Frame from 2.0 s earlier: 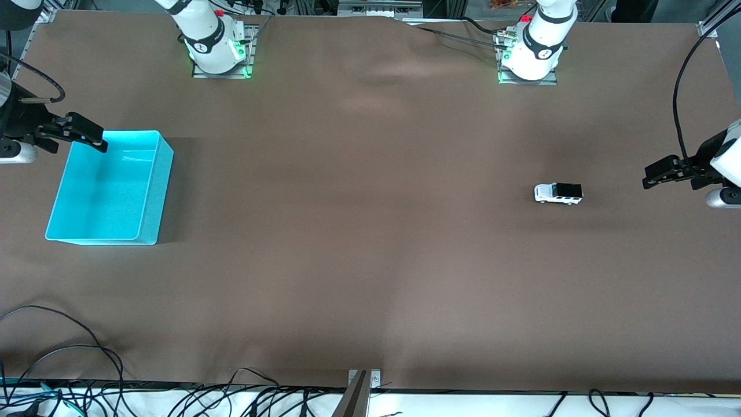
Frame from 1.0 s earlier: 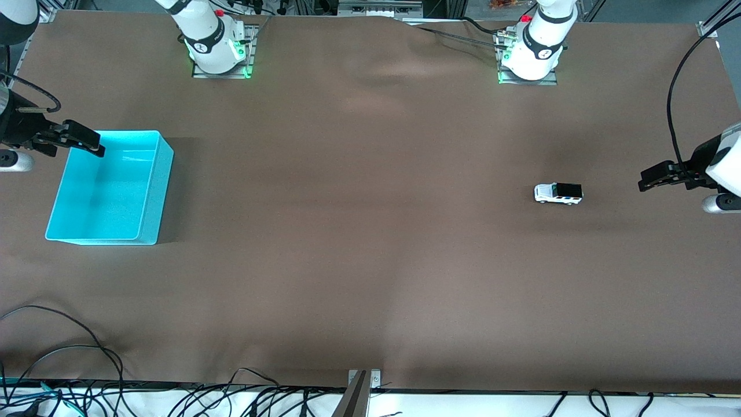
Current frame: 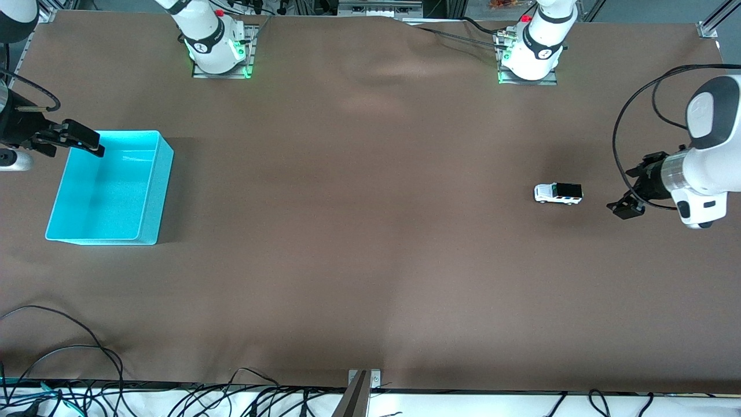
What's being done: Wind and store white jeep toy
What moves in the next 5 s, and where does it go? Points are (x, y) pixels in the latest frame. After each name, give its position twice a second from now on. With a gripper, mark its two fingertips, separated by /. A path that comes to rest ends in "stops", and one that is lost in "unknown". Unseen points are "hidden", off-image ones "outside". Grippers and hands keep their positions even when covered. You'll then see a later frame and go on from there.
white toy jeep: (558, 193) (558, 193) (558, 193) (558, 193) (552, 193) (536, 193) (520, 193) (520, 194) (543, 196) (561, 197) (559, 197)
robot's left gripper: (610, 206)/(627, 175) (584, 213)/(586, 181) (567, 208)/(564, 179) (563, 206)/(559, 179) (560, 203)/(558, 188) (542, 205)/(541, 190) (513, 199)/(510, 184) (514, 200)/(511, 185) (537, 202)/(535, 188) (568, 204)/(565, 190) (572, 214)/(568, 189)

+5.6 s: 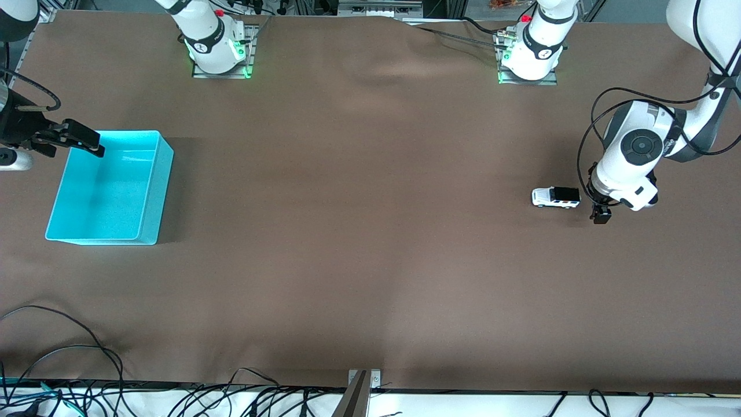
white toy jeep: (556, 197) (536, 196) (511, 195) (480, 194) (441, 192) (398, 190) (358, 189) (330, 188) (317, 188) stops
robot's left gripper: (593, 217)/(590, 188) (623, 226)/(626, 192) (646, 232)/(661, 199) (669, 221)/(703, 200) (676, 212)/(718, 202) (666, 207)/(710, 203) (645, 188)/(692, 184) (634, 183)/(679, 180) (628, 184)/(671, 181) stops

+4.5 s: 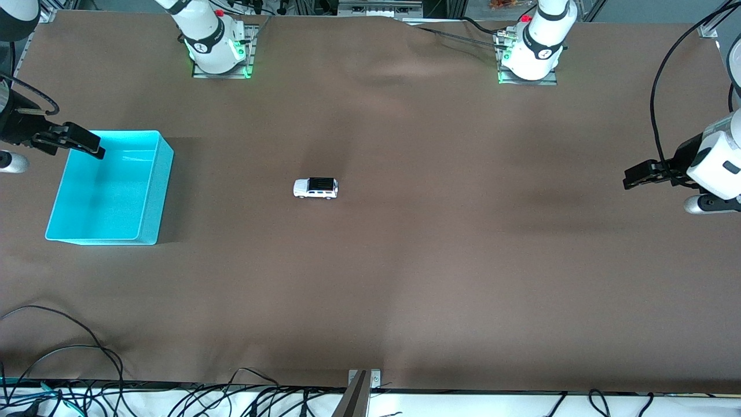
robot's right gripper: (57, 151)/(101, 155) (60, 150)/(103, 154) (84, 154)/(125, 159) (168, 180)/(198, 193) (228, 180)/(245, 203) (254, 172)/(263, 200) (290, 163)/(292, 192) (320, 164)/(323, 192) (314, 170)/(315, 198) (321, 166)/(320, 194) (319, 184)/(317, 199)

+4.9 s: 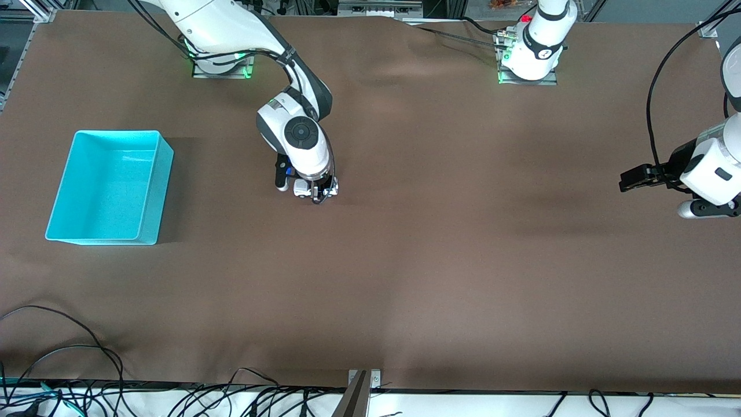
white toy jeep: (315, 188) (299, 202) (273, 212) (248, 211) (203, 194) (161, 182) (142, 179) (124, 176) (118, 177) stops
robot's right gripper: (320, 177)/(319, 197) (304, 193)/(302, 209) (279, 203)/(277, 220) (258, 205)/(256, 223) (199, 180)/(204, 198) (145, 168)/(156, 181) (109, 156)/(122, 165) (111, 165)/(125, 172) (110, 169)/(124, 175) (108, 169)/(127, 177) (96, 161)/(123, 173)

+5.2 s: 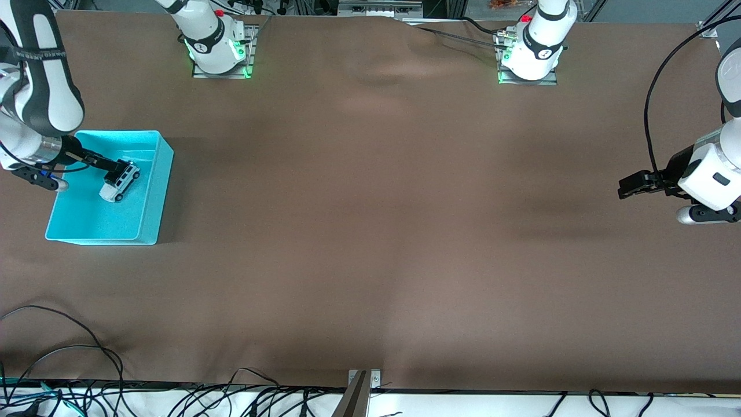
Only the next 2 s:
robot's right gripper: (92, 154)/(118, 166) (88, 149)/(118, 157) (66, 126)/(102, 133) (66, 119)/(108, 123) (74, 135)/(116, 141)

